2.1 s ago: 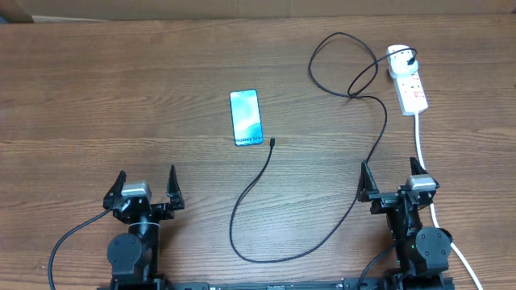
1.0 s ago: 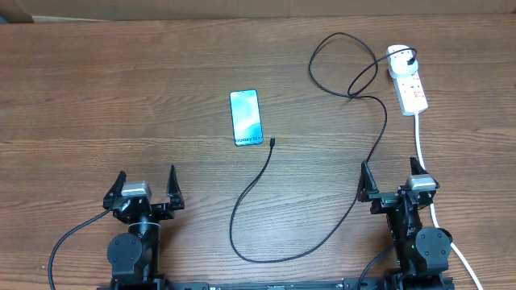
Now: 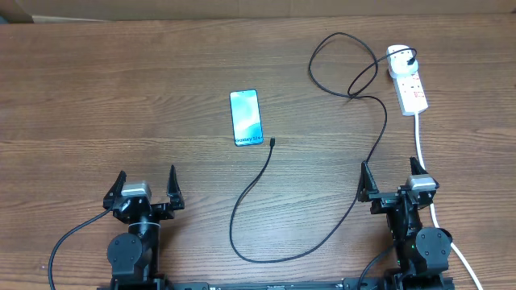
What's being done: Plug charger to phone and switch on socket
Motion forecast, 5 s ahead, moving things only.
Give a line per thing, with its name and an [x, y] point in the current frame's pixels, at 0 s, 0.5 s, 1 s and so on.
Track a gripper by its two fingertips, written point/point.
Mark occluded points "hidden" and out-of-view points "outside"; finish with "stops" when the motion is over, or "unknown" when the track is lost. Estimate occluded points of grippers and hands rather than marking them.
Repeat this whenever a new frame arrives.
robot's left gripper: [125, 173]/[169, 169] [125, 173]/[170, 169] [125, 173]/[170, 169] [155, 171]/[184, 167] [157, 158]/[177, 169] [143, 147]/[177, 149] [178, 126]/[207, 121] [192, 134]/[229, 127] [206, 136]/[245, 125] [212, 139]/[250, 128] [202, 134]/[244, 123]

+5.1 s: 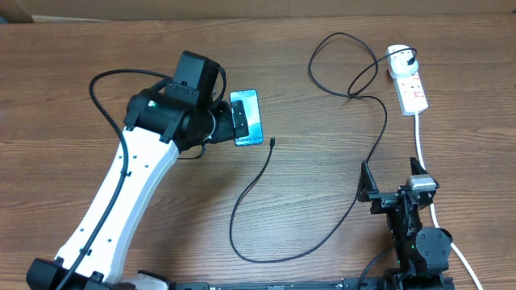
robot's left gripper: [202, 134]/[244, 124] [216, 130]/[257, 122] [217, 125]/[260, 120] [240, 111]/[281, 106] [237, 94]/[279, 86] [232, 93]/[271, 86] [230, 112]/[266, 107] stops

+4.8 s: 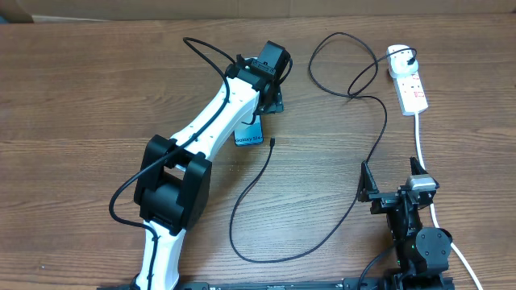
robot's left gripper: [232, 107]/[268, 103] [229, 111]/[264, 105] [228, 114]/[262, 107] [232, 112]/[267, 107] [231, 111]/[265, 107] [229, 115]/[264, 110] [229, 116]/[263, 111] [227, 115]/[261, 109] [228, 115]/[262, 110] [229, 116]/[263, 110] [233, 115]/[258, 111]

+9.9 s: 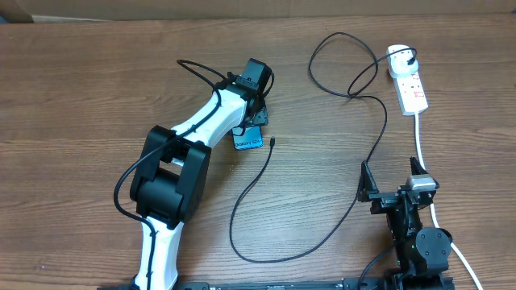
robot's left gripper: [232, 121]/[257, 117] [231, 121]/[257, 117] [232, 122]/[257, 118] [235, 126]/[260, 122] [239, 126]/[263, 120] [229, 127]/[253, 119] [231, 129]/[257, 123] [225, 131]/[255, 123] [228, 128]/[253, 120] stops

